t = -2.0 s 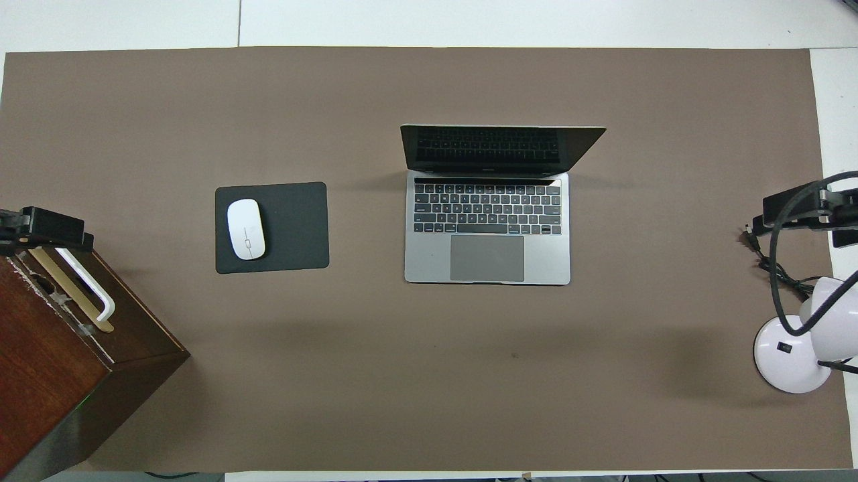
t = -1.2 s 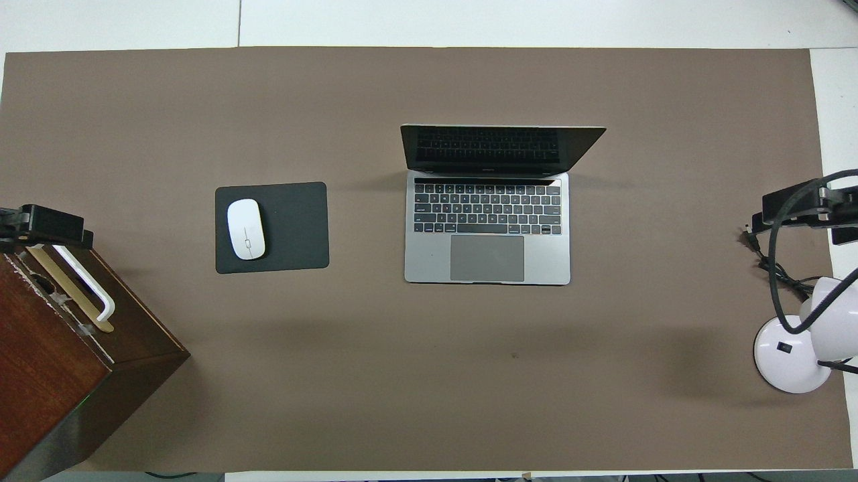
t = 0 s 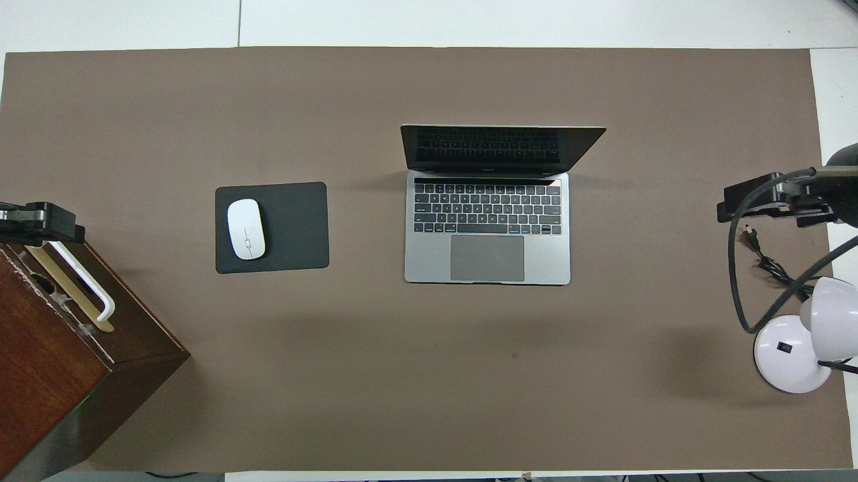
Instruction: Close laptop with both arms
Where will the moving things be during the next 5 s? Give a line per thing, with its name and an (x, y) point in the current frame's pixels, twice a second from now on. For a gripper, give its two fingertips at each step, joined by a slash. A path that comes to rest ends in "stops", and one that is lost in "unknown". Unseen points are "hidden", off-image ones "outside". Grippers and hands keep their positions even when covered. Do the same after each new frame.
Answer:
robot's left gripper: (76, 234)/(34, 237) (57, 224)/(56, 224) (180, 206)/(179, 206) (282, 234)/(282, 233) (355, 259)/(354, 259) (392, 255)/(392, 255) (397, 244)/(397, 244) (409, 245)/(409, 245) stops
robot's right gripper: (798, 218)/(723, 213) (771, 198)/(700, 196) (760, 187)/(690, 185) (756, 175)/(687, 173) (722, 140)/(658, 140) (683, 116)/(638, 116) (617, 97)/(613, 97) (590, 84)/(589, 84) (559, 81)/(558, 81) (547, 93)/(546, 93) (534, 110)/(533, 110)

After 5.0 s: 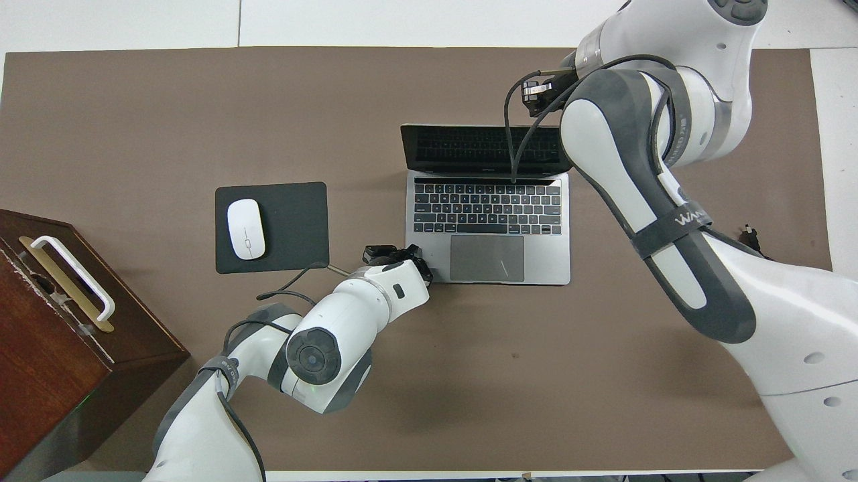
silver laptop: (493, 204) (493, 204) (493, 212) (492, 219) (491, 224) stops
robot's right gripper: (534, 110)/(533, 110) (526, 130)/(525, 130) (522, 145)/(521, 145) (515, 168)/(515, 168) (506, 184)/(506, 184) (506, 193)/(506, 193) (504, 198)/(504, 198) (501, 201)/(501, 201) (500, 202)/(499, 202) stops

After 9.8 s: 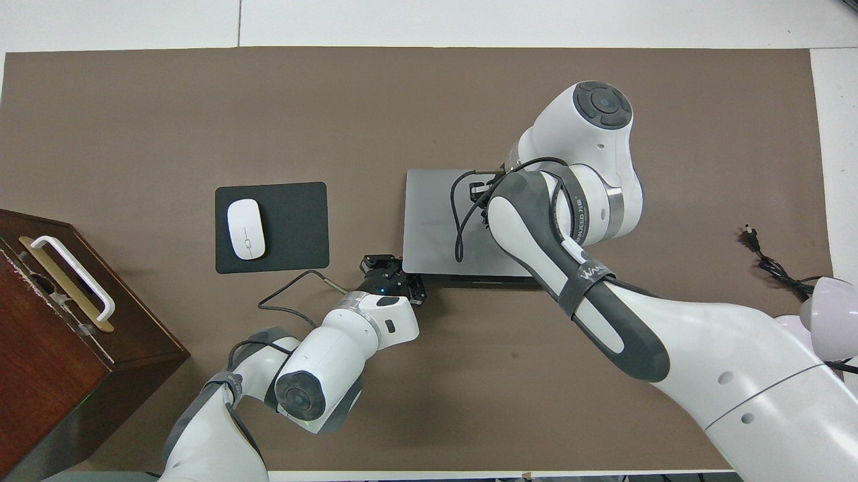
robot's left gripper: (412, 255)/(412, 254) (411, 256)/(411, 255) (411, 256)/(411, 256) (411, 257)/(410, 257) (411, 257)/(410, 257) (410, 258)/(409, 258) (399, 284)/(399, 283) (359, 316)/(358, 316) (286, 313)/(268, 306) (192, 283)/(127, 276) (113, 257)/(43, 260)
robot's right gripper: (489, 209)/(489, 209) (489, 209)/(489, 209) (489, 210)/(489, 210) (498, 214)/(497, 214) (519, 207)/(519, 207) (564, 196)/(563, 196) (621, 206)/(572, 210) (716, 220)/(641, 225) (766, 214)/(690, 218) (785, 222)/(705, 226) (806, 215)/(726, 218)

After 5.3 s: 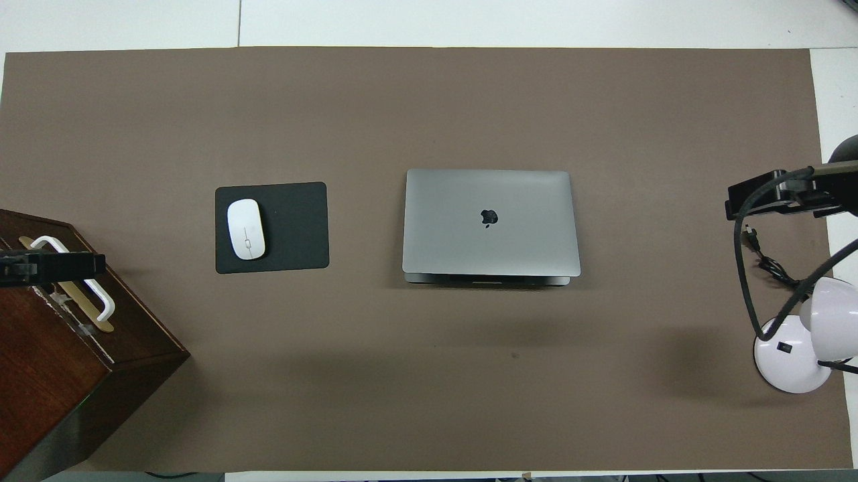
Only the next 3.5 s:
robot's left gripper: (95, 262)/(20, 265) (46, 240)/outside (94, 223)/(20, 229) (93, 230)/(20, 236) (101, 233)/(29, 240) (96, 230)/(24, 237) (89, 229)/(15, 236) (86, 230)/(12, 236)

